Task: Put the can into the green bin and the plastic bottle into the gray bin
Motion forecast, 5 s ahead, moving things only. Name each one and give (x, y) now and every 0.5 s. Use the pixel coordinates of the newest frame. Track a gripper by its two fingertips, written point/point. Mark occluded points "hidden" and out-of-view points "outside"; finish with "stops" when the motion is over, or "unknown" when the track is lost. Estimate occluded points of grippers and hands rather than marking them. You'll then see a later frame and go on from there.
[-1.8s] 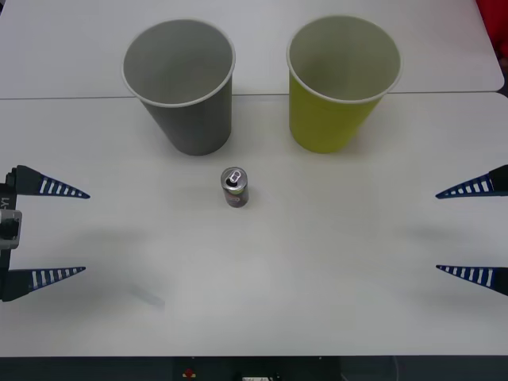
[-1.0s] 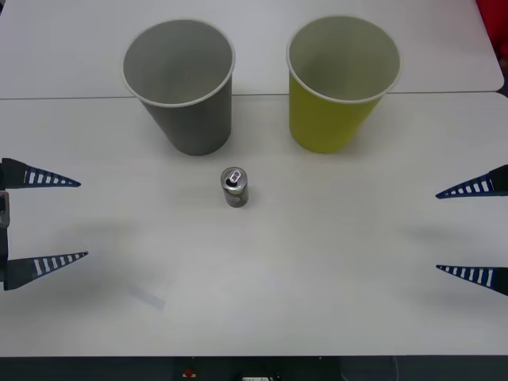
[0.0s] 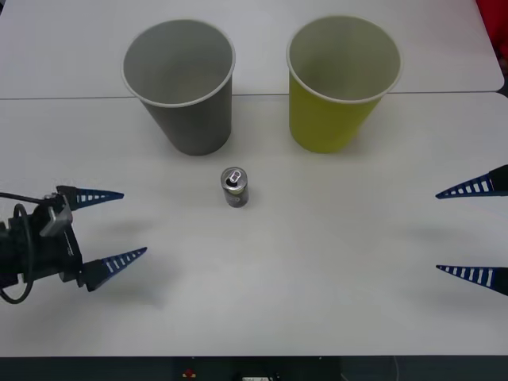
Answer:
robot's left gripper: (141, 249)/(120, 199) (179, 236)/(151, 194) (204, 224)/(171, 187) (220, 212)/(185, 178) (241, 210)/(208, 177) (256, 200)/(223, 169) (255, 196)/(229, 172) (243, 185)/(241, 183) (242, 184)/(240, 182) (242, 189)/(240, 187) (244, 180)/(242, 178)

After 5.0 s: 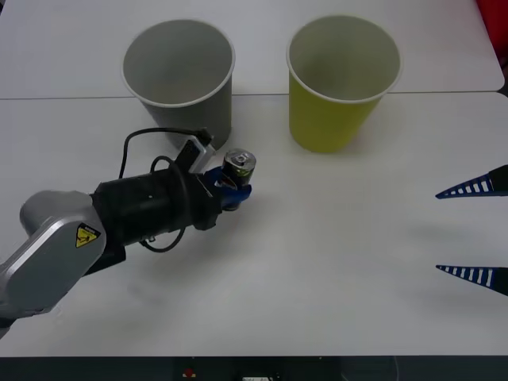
small drink can: (236, 179) (238, 156) (251, 108) (288, 51) (341, 19) (346, 22) (350, 26) (345, 62) hidden hidden hidden
robot's left gripper: (244, 180)/(242, 178) (243, 159)/(241, 156) (255, 111)/(252, 108) (285, 56)/(283, 52) (331, 26)/(329, 22) (348, 20)/(345, 17) (344, 25)/(342, 22) (358, 47)/(330, 8) (343, 62)/(312, 7) (290, 97)/(264, 39) (228, 140)/(211, 80)

